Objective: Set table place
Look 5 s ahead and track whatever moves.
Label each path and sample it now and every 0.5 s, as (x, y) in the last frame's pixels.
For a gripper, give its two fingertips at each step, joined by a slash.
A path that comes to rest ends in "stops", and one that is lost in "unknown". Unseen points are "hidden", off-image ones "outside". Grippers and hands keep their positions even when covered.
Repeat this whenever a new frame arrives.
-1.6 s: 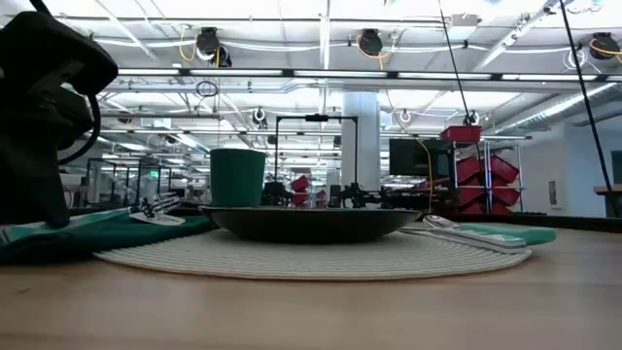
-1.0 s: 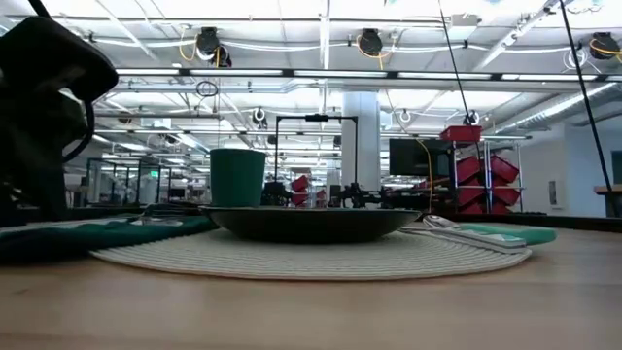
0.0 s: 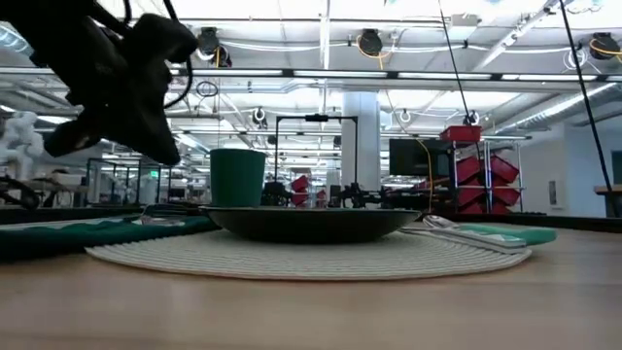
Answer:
green cup: (237, 185) (237, 185) (237, 185) (237, 185) (237, 185) (237, 185) (237, 185) (239, 185) (243, 184) (248, 184) (285, 134)
silver fork: (84, 223) (84, 223) (84, 223) (84, 223) (80, 223) (72, 225) stops
silver table knife: (92, 226) (92, 226) (92, 226) (92, 226) (89, 226) (82, 228) stops
left gripper: (169, 164)/(178, 162) (164, 178)/(172, 176) (159, 192)/(165, 191) outside outside outside outside outside outside outside outside
right gripper: outside outside outside outside outside outside outside outside outside (242, 179)/(249, 176) (280, 128)/(286, 126)

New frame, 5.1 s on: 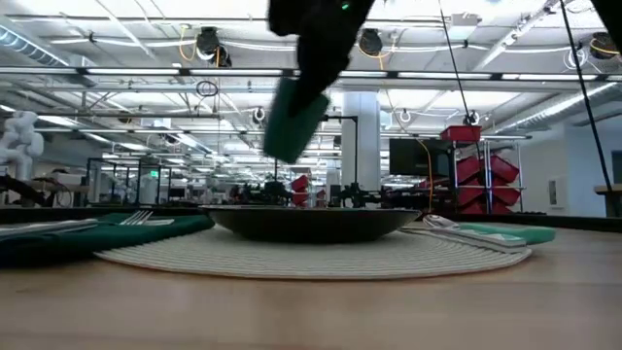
green cup: (294, 122) (318, 144) (341, 167) (360, 185) stops
right gripper: (290, 116)/(295, 114) (312, 140)/(317, 138) (334, 164)/(339, 162) (352, 184)/(357, 181) (355, 176)/(359, 172) (355, 135)/(359, 131) outside outside outside outside outside

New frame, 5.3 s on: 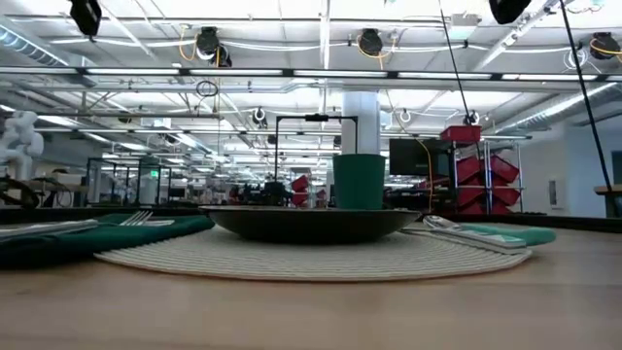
left gripper: outside outside outside outside (115, 21)/(119, 25) (118, 43)/(121, 47) (122, 45)/(126, 49) stops
right gripper: outside outside (508, 12)/(512, 7) (507, 23)/(511, 18) (507, 41)/(511, 36) (512, 67)/(516, 62) stops

